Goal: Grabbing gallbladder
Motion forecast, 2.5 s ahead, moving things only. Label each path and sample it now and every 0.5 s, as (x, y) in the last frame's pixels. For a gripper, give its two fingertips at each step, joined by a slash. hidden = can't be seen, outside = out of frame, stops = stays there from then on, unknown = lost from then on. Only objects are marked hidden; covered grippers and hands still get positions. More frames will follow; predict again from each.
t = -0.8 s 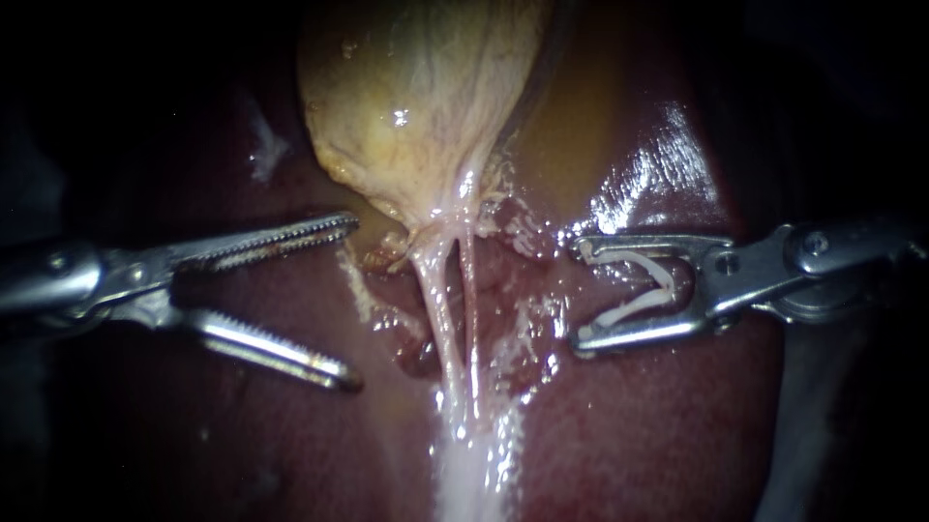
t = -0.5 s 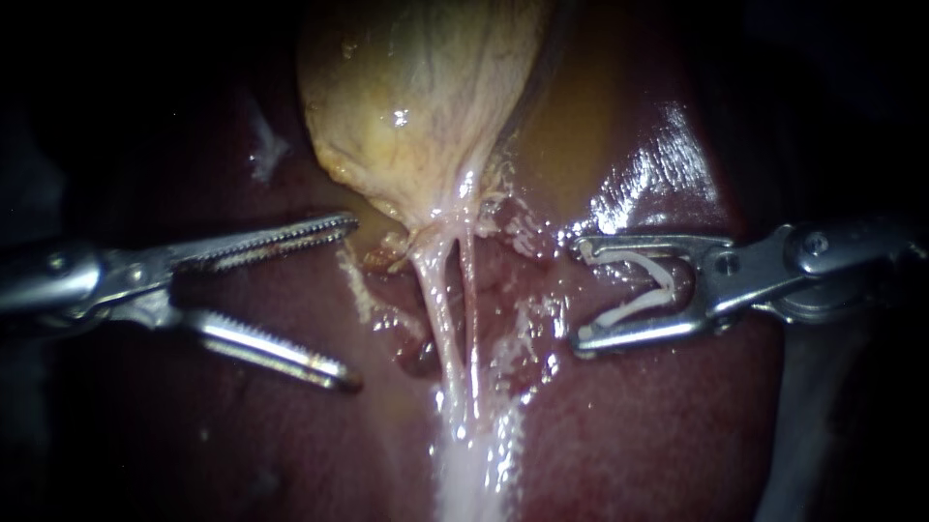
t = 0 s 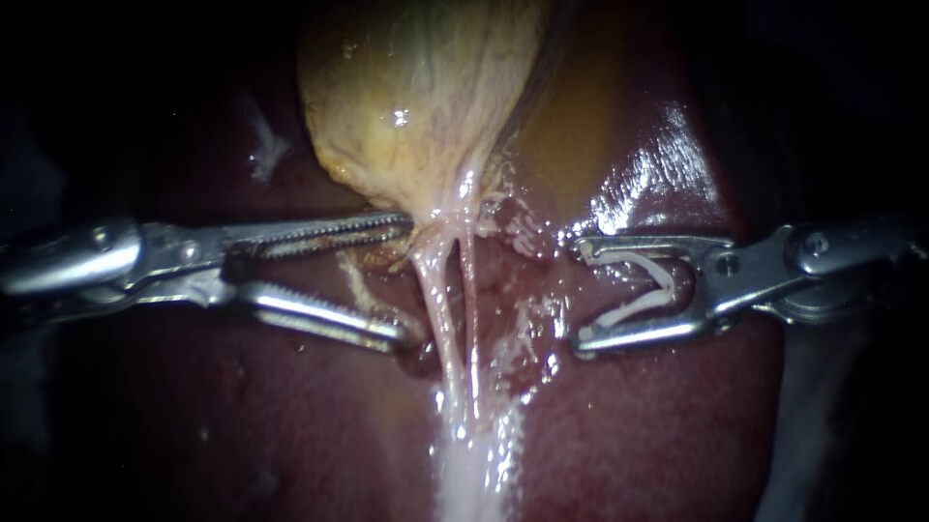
left gripper: (411, 223)/(417, 347) (424, 225)/(426, 297) (437, 226)/(435, 248) (423, 222)/(421, 234) (403, 216)/(401, 230) (390, 213)/(389, 228)

